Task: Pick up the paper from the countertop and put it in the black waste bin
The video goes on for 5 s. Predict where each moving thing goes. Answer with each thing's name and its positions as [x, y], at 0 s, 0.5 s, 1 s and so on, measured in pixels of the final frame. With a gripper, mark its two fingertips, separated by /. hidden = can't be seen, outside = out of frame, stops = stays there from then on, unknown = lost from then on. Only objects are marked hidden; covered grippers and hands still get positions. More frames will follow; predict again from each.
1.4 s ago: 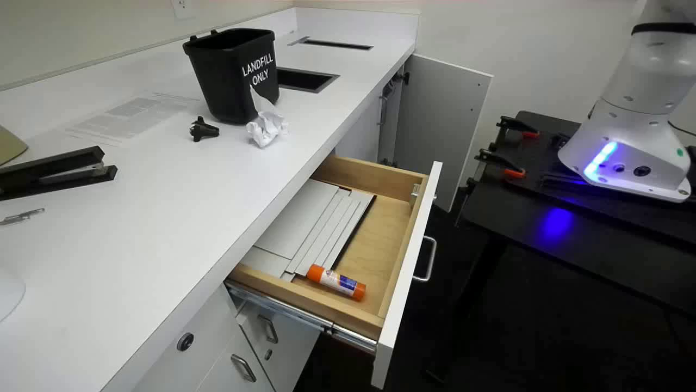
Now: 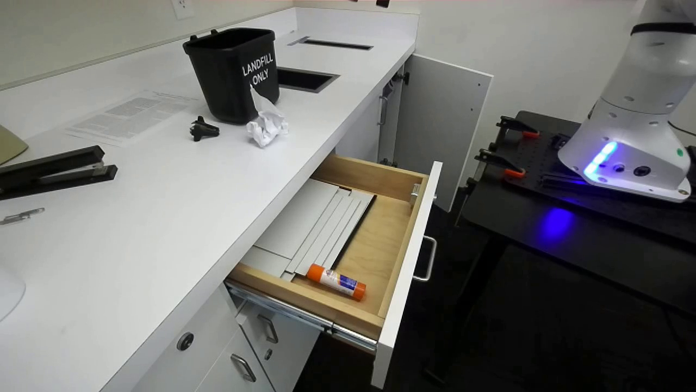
crumpled white paper: [266, 122] [266, 122] [266, 122] [266, 122] [266, 122] [266, 120] [265, 119] [251, 66] [233, 3] [239, 2] [239, 0]
gripper: [377, 8]/[349, 3] [366, 41]/[340, 43] [340, 51]/[316, 55] [299, 74]/[277, 84] [272, 89]/[253, 103] [255, 111]/[246, 118] [245, 109]/[244, 110] [227, 50]/[226, 50] outside outside outside

